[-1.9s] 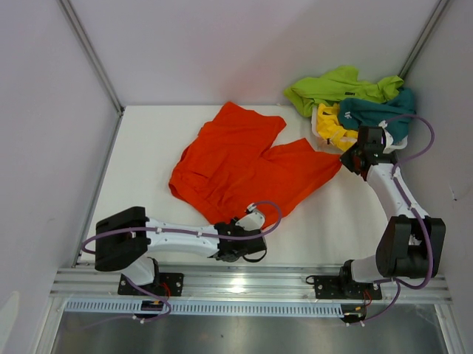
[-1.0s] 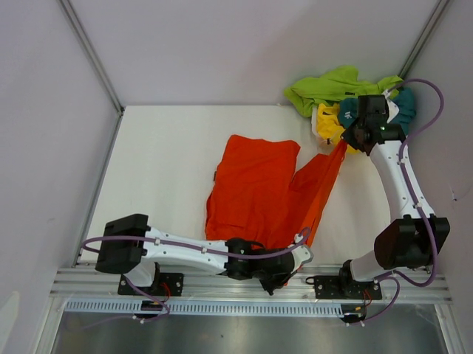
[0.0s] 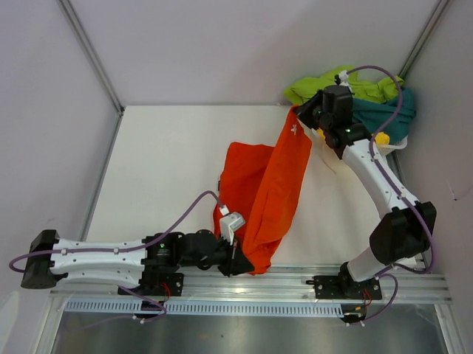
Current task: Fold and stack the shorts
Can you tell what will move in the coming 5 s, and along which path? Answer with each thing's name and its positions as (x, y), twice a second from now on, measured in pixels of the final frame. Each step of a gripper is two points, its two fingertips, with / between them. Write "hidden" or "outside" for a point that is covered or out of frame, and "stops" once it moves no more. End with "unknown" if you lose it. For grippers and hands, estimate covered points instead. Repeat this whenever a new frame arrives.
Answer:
orange shorts: (264, 191) (260, 194) (256, 196) (253, 199) (253, 199) (251, 198) (248, 198) (252, 195) (255, 193) stops
robot's left gripper: (254, 266)/(254, 266) (230, 261)/(230, 261) (224, 265)/(225, 265) (222, 269)/(224, 269) (218, 266)/(234, 267) (210, 256)/(228, 257) (207, 255)/(226, 254) (205, 238)/(224, 234) (194, 212)/(214, 206) (186, 191)/(206, 183) (178, 175)/(198, 166)
robot's right gripper: (295, 110)/(295, 110) (264, 122)/(264, 122) (241, 126)/(241, 126) (235, 137)/(237, 137) (232, 118)/(250, 124) (249, 140)/(270, 143) (276, 175)/(295, 179) (280, 173)/(287, 175) (286, 195)/(288, 195) (267, 209)/(269, 209) (278, 208)/(283, 209)

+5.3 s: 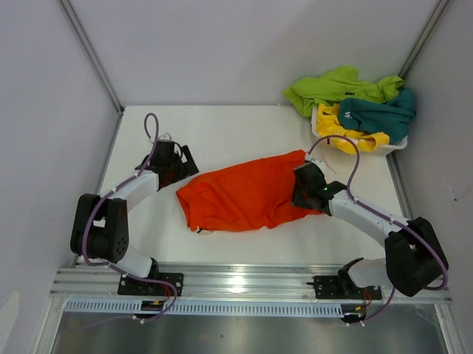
robot's left gripper: (176, 179)/(196, 170) (167, 180)/(188, 169) (172, 208)/(192, 198) (177, 217)/(196, 206) (184, 215)/(201, 206) (185, 217)/(201, 208) (186, 214)/(202, 205) (183, 209)/(199, 199) (184, 200)/(199, 189) (182, 199)/(198, 187) (177, 217)/(193, 204)
robot's right gripper: (294, 201)/(303, 202) (311, 204)/(321, 207) (323, 207)/(328, 210) (290, 187)/(303, 189) (227, 195)/(233, 194) (212, 210)/(213, 210) (211, 210)/(211, 210) (211, 212)/(211, 212) (211, 212)/(211, 212) (211, 213)/(211, 213) (212, 209)/(212, 209)

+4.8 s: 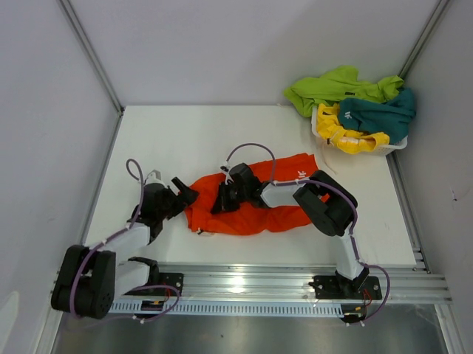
robot's left gripper: (181, 205)/(197, 193) (181, 230)/(197, 215) (194, 239)/(205, 223) (198, 235)/(207, 218) (194, 226)/(203, 209) (190, 223)/(200, 206) (177, 226)/(190, 209) (158, 215)/(173, 197) (158, 217)/(173, 200) stops
robot's right gripper: (212, 212)/(212, 212) (214, 208)/(214, 208) (214, 207)/(214, 207) (214, 207)/(214, 207) (213, 208)/(214, 208) (212, 206)/(224, 205) (211, 207)/(213, 206) (192, 212)/(192, 212) (194, 225)/(194, 225) (189, 212)/(189, 212) (196, 209)/(196, 209)

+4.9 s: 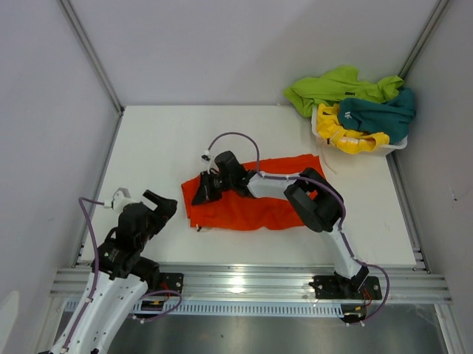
orange shorts: (261, 195) (263, 192) (265, 191) (266, 191) (268, 191) (268, 191) (269, 190) stops
robot's left gripper: (159, 219)/(174, 201) (160, 219)/(176, 201) (160, 219)/(176, 202) (156, 218)/(172, 201) (145, 221)/(161, 201) (143, 221)/(160, 201) (159, 221)/(175, 203) (183, 214)/(198, 198) (199, 212)/(210, 195) (200, 206)/(208, 190) (203, 214)/(209, 196)
robot's right gripper: (193, 204)/(193, 204) (192, 204)/(198, 204) (194, 204)/(208, 187) (200, 222)/(209, 197) (203, 224)/(209, 200) (203, 214)/(205, 208) (208, 210)/(209, 209) (212, 205)/(213, 203) stops

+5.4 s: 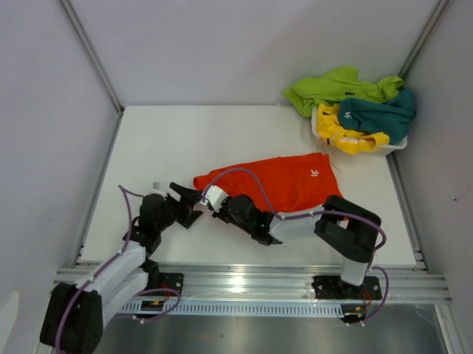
orange shorts: (272, 189) (272, 189) (271, 189) (271, 190) (271, 190) (269, 190) (264, 190) (250, 190) (240, 190) (235, 190) (235, 190)
robot's left gripper: (201, 210)/(207, 192) (197, 210)/(203, 191) (199, 207)/(206, 188) (203, 208)/(210, 188) (205, 200)/(210, 184) (206, 192)/(206, 192) (200, 187)/(200, 187) (189, 179)/(189, 179) (176, 170)/(176, 170) (172, 165)/(172, 165) (185, 160)/(185, 160)
robot's right gripper: (214, 203)/(215, 201) (214, 203)/(215, 202) (213, 204)/(214, 203) (212, 206)/(213, 205) (212, 206)/(213, 205) (209, 212)/(214, 203) (224, 192)/(224, 192) (232, 205)/(232, 205) (219, 217)/(219, 217) (255, 188)/(255, 188) (275, 207)/(275, 207)

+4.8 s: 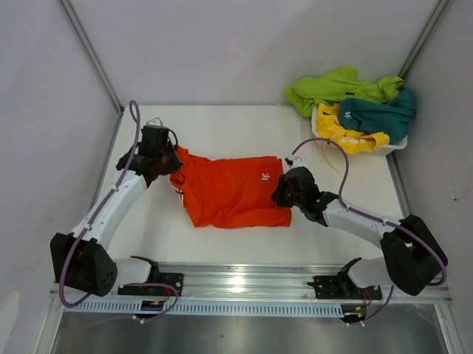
orange shorts: (232, 190) (237, 191) (242, 192) (248, 191) (249, 190) (251, 191) (253, 193) stops
robot's left gripper: (178, 164)/(178, 164) (191, 161)/(191, 161) (224, 166)/(224, 166) (239, 173)/(240, 173) (246, 172)/(246, 172) (258, 177)/(258, 177) (270, 182)/(271, 182) (265, 183)/(282, 187) (256, 164)/(282, 166) (214, 179)/(239, 177) (207, 198)/(230, 195)
robot's right gripper: (271, 197)/(271, 197) (274, 211)/(274, 211) (270, 213)/(270, 213) (284, 208)/(284, 208) (281, 210)/(281, 210) (282, 212)/(282, 212) (283, 213)/(283, 213) (283, 213)/(283, 213) (291, 216)/(291, 216) (289, 203)/(301, 207) (287, 204)/(302, 208)

